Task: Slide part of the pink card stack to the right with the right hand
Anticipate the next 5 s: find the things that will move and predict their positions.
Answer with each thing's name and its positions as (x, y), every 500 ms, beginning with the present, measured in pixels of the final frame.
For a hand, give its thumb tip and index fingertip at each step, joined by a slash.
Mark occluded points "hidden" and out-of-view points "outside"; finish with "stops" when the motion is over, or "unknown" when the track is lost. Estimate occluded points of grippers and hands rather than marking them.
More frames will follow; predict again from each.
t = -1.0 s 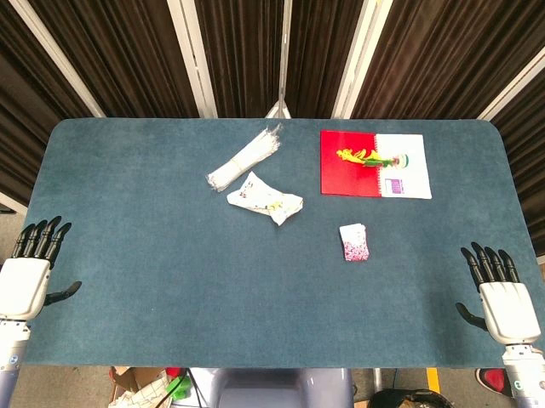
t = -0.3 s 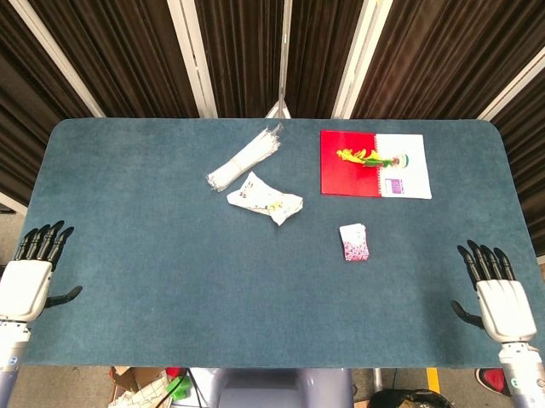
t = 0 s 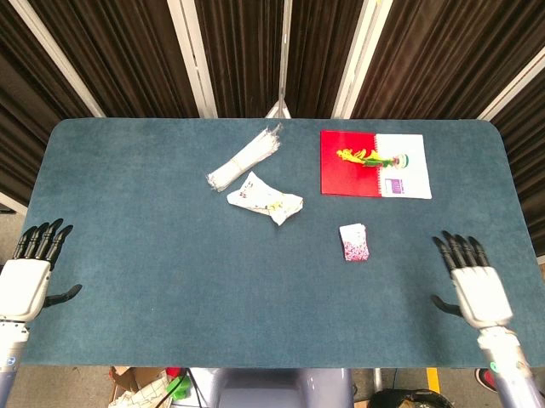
pink card stack: (354, 242) (354, 242) (354, 242) (354, 243) (354, 243) (356, 245) (375, 245) (386, 248) (385, 244) stops
right robot hand: (431, 296)/(433, 237) (379, 278)/(365, 224) (354, 268)/(339, 217) (354, 266)/(340, 220) (355, 263)/(344, 224) (354, 264)/(346, 227) (375, 263)/(368, 224) (383, 267)/(377, 229) (387, 265)/(379, 222) stops

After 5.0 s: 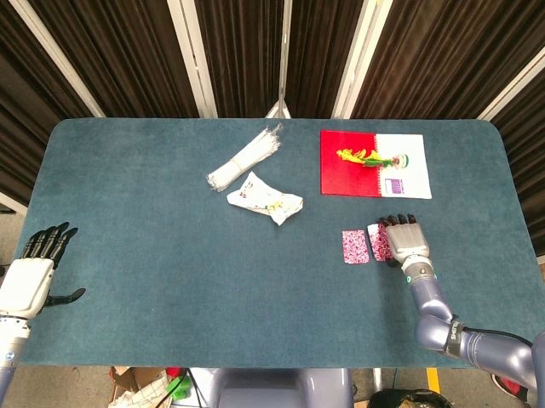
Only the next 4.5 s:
pink card stack: (382, 242) (382, 242) (382, 242) (382, 242) (380, 243) (375, 246) (360, 255) (344, 280) (347, 289) (347, 289)
right robot hand: (387, 261)/(379, 220) (389, 261)/(381, 222) (390, 261)/(382, 216) (389, 262)/(382, 218) (387, 262)/(380, 223) (381, 265)/(374, 226) (366, 274)/(357, 234) (355, 298)/(341, 259) (365, 308)/(346, 263) (406, 295)/(398, 244)

